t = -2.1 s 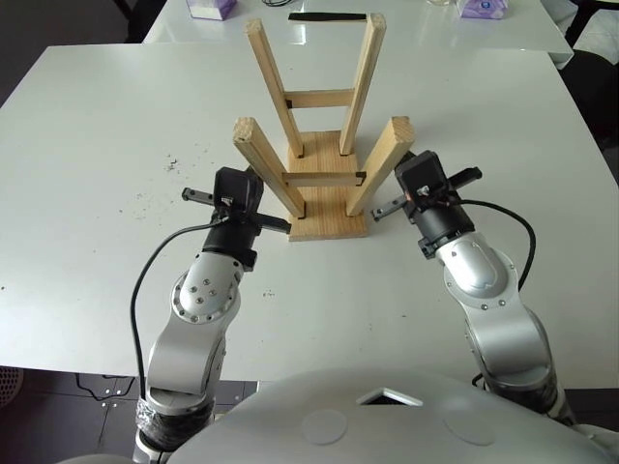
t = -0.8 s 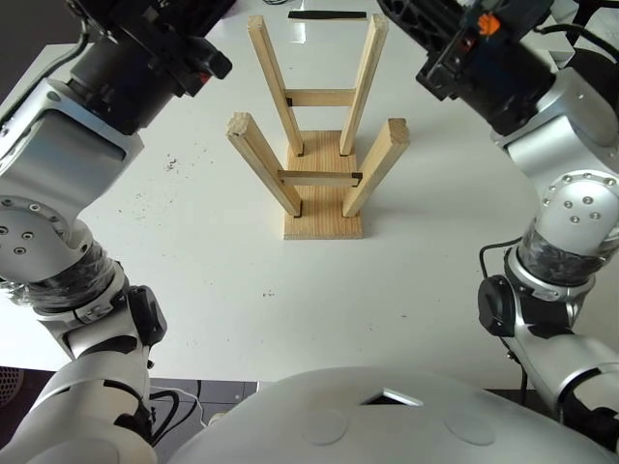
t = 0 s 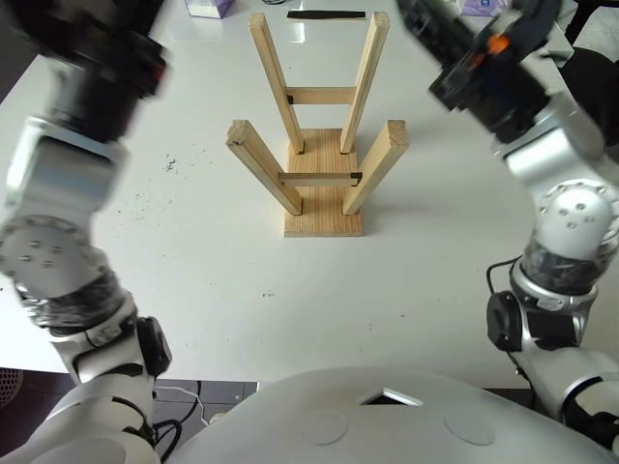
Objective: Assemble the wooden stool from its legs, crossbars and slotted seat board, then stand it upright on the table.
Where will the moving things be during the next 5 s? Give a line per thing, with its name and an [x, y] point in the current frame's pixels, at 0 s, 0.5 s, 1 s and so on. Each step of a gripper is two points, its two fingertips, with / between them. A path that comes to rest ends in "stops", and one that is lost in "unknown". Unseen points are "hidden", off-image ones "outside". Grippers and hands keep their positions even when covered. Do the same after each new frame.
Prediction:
wooden stool: [322, 145] [322, 145] [307, 150] [292, 156] [290, 155] [291, 154] [294, 153] [302, 152] [322, 172] [326, 177] [326, 177]
left gripper: [161, 0]/[166, 0] [243, 226]/[246, 229] [230, 214]/[233, 217] [218, 202]/[221, 205] [226, 213]/[229, 216] [238, 229]/[241, 232] [250, 241]/[253, 244] [259, 238]/[261, 241] [257, 239]/[258, 243] [248, 239]/[251, 242] [255, 243]/[258, 246]
right gripper: [391, 0]/[397, 0] [393, 141]/[395, 137] [383, 171]/[385, 167] [374, 200]/[375, 196] [377, 197]/[378, 193] [382, 186]/[383, 182] [386, 178]/[387, 174] [380, 183]/[381, 179] [394, 229]/[395, 225] [404, 237]/[405, 233] [398, 237]/[399, 233]

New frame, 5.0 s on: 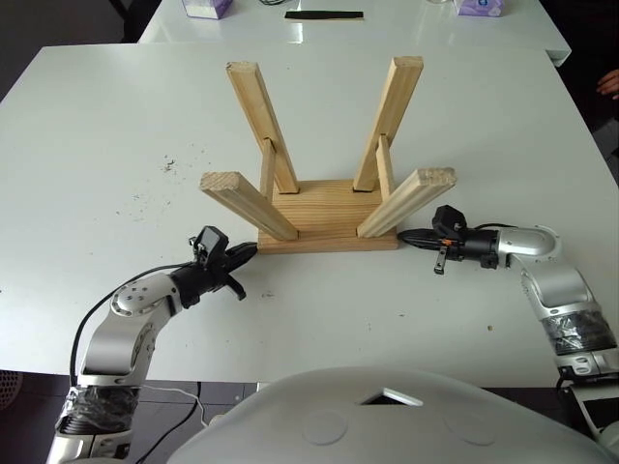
wooden stool: [326, 177] [332, 179] [335, 183] [336, 162] [334, 171] [333, 178] [333, 178] [333, 178] [333, 178] [332, 176] [330, 171]
left gripper: [255, 243]/[258, 246] [260, 245]/[262, 249] [250, 254]/[251, 259] [240, 226]/[241, 232] [231, 230]/[232, 235] [214, 242]/[216, 246] [187, 233]/[192, 238] [226, 251]/[238, 276] [249, 238]/[260, 266] [251, 223]/[258, 251] [264, 216]/[273, 237]
right gripper: [398, 237]/[399, 233] [402, 239]/[403, 235] [420, 250]/[421, 245] [429, 231]/[430, 226] [430, 227]/[432, 223] [438, 218]/[440, 215] [428, 188]/[432, 183] [427, 228]/[437, 205] [414, 242]/[419, 210] [397, 245]/[405, 216] [381, 234]/[390, 213]

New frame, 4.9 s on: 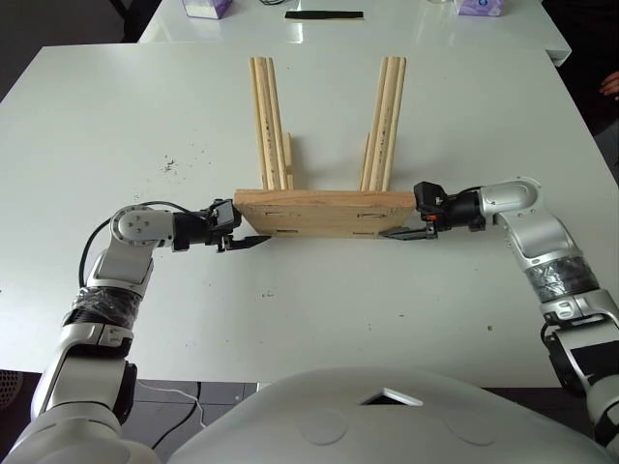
wooden stool: [327, 170] [341, 173] [352, 151] [329, 101] [302, 79] [316, 91] [327, 96] [337, 99] stops
left gripper: [263, 216]/[272, 237] [269, 216]/[277, 236] [260, 179]/[270, 197] [212, 102]/[217, 104] [195, 82]/[188, 64] [218, 89]/[214, 71] [205, 86]/[197, 51] [142, 97]/[149, 61] [112, 103]/[140, 72] [127, 116]/[164, 90] [158, 136]/[196, 117]
right gripper: [378, 233]/[387, 212] [393, 237]/[404, 217] [406, 226]/[419, 211] [395, 162]/[407, 163] [382, 61]/[389, 81] [398, 54]/[403, 75] [413, 55]/[413, 79] [488, 19]/[487, 47] [492, 1]/[520, 12] [472, 19]/[517, 17] [465, 49]/[508, 46]

